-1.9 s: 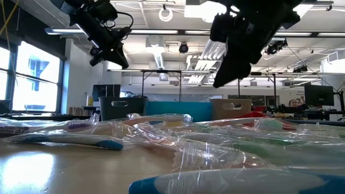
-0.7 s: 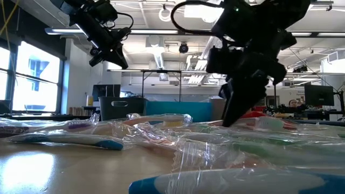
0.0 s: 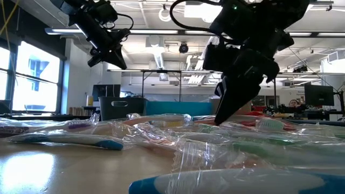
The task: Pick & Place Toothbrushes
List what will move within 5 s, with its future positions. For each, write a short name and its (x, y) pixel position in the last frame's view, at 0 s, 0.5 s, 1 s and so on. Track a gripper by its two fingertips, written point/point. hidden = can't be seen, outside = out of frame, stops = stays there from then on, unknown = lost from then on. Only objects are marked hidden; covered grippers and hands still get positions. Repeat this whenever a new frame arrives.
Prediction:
wrapped orange toothbrush: (230, 120) (221, 82) (212, 44) (213, 49) (213, 62) (216, 81) (223, 92) (227, 99) (231, 107) hidden hidden
robot's left gripper: (125, 69)/(126, 68) (124, 70)/(124, 70) (123, 71)/(124, 70) (121, 72)/(122, 71) (124, 68)/(125, 68) (131, 56)/(131, 56) (133, 54)/(134, 53) (137, 60)/(138, 60) (138, 58)/(139, 58) stops
robot's right gripper: (216, 121)/(215, 122) (206, 79)/(206, 79) (211, 40)/(211, 41) (214, 50)/(214, 51) (215, 61)/(216, 62) (216, 83)/(217, 83) (226, 96)/(227, 96) (228, 99)/(229, 99) (227, 100)/(232, 102) (221, 85)/(226, 88) (223, 75)/(226, 77)

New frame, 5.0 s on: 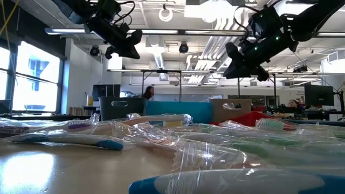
robot's left gripper: (139, 58)/(140, 58) (152, 52)/(152, 51) (162, 46)/(162, 45) (168, 36)/(168, 35) (171, 30)/(171, 29) (171, 28)/(172, 27) (171, 28)/(172, 27) (169, 33)/(170, 31) (165, 40)/(165, 39) (164, 41)/(165, 40) (163, 43)/(163, 42)
robot's right gripper: (223, 75)/(226, 77) (220, 50)/(221, 51) (221, 41)/(221, 42) (219, 30)/(219, 30) (228, 21)/(228, 21) (240, 22)/(240, 22) (244, 10)/(244, 10) (253, 3)/(253, 3) (300, 47)/(300, 48) outside outside

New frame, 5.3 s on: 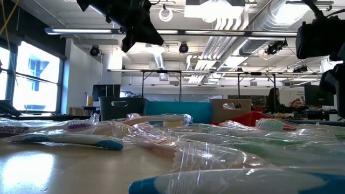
wrapped green toothbrush: (308, 129) (308, 129) (310, 130) (313, 106) (303, 79) (269, 52) (230, 40) (205, 41) (179, 51) (173, 73) (177, 86)
robot's left gripper: (163, 44)/(163, 43) (163, 46)/(164, 45) (163, 47)/(163, 46) (163, 47)/(163, 46) (164, 44)/(165, 44) (167, 41)/(167, 40) (159, 53)/(160, 52) (150, 60)/(151, 59) (143, 62)/(143, 62) (135, 65)/(136, 64) (132, 65)/(133, 65)
robot's right gripper: outside outside outside outside (319, 78)/(319, 78) (262, 49)/(262, 50) (228, 40)/(228, 40) (204, 42)/(205, 43) (178, 51)/(178, 51) (173, 75)/(173, 75) (177, 87)/(177, 87)

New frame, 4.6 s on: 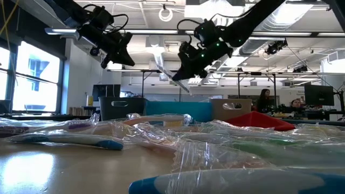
wrapped green toothbrush: (173, 78) (177, 88) (177, 99) (177, 101) hidden hidden hidden hidden hidden hidden hidden
robot's left gripper: (134, 65)/(135, 64) (132, 65)/(133, 65) (132, 66)/(133, 65) (131, 66)/(132, 66) (131, 66)/(132, 66) (131, 66)/(132, 66) (132, 66)/(132, 66) (141, 63)/(142, 62) (154, 59)/(154, 58) (161, 50)/(161, 49) (136, 63)/(137, 62)
robot's right gripper: (174, 79)/(174, 79) (179, 90)/(179, 90) (180, 99)/(180, 99) (178, 99)/(180, 99) (176, 71)/(178, 72) (180, 44)/(182, 45) (181, 36)/(181, 37) (192, 31)/(192, 31) (207, 29)/(207, 29) (217, 23)/(217, 23) (218, 16)/(218, 16)

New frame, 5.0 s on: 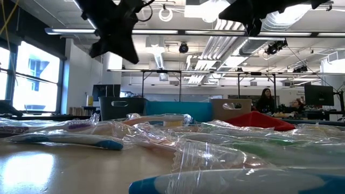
robot's left gripper: (136, 63)/(137, 62) (98, 72)/(98, 72) (87, 71)/(88, 70) (74, 83)/(76, 81) (72, 102)/(78, 101) (68, 108)/(71, 108) (68, 108)/(71, 108) (79, 107)/(82, 107) (69, 119)/(72, 120) (61, 130)/(63, 131) (64, 129)/(66, 130)
robot's right gripper: (218, 16)/(218, 16) (219, 12)/(219, 12) (220, 9)/(220, 9) (220, 10)/(220, 11) (222, 16)/(222, 16) (223, 20)/(223, 20) stops

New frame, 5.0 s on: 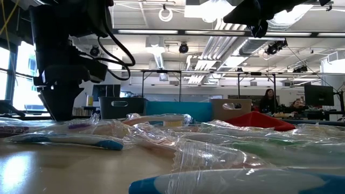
wrapped purple toothbrush: (57, 126) (57, 126) (57, 126) (59, 125) (61, 110) (85, 79) (107, 56) (128, 48) (149, 43) (151, 48) (158, 55)
robot's left gripper: (64, 129)/(66, 130) (67, 129)/(70, 130) (68, 129)/(69, 130) (69, 129)/(69, 129) (67, 110)/(67, 110) (95, 77)/(95, 77) (117, 51)/(118, 51) (133, 48)/(134, 48) (155, 41)/(155, 41) (153, 45)/(153, 45) (163, 52)/(163, 52)
robot's right gripper: (223, 20)/(223, 20) (223, 20)/(223, 20) (223, 20)/(223, 20) (223, 20)/(223, 20) (223, 21)/(223, 21) (224, 21)/(224, 22) (224, 21)/(224, 22) (222, 20)/(222, 20) (222, 22)/(222, 22) (223, 25)/(223, 25) (223, 33)/(223, 33)

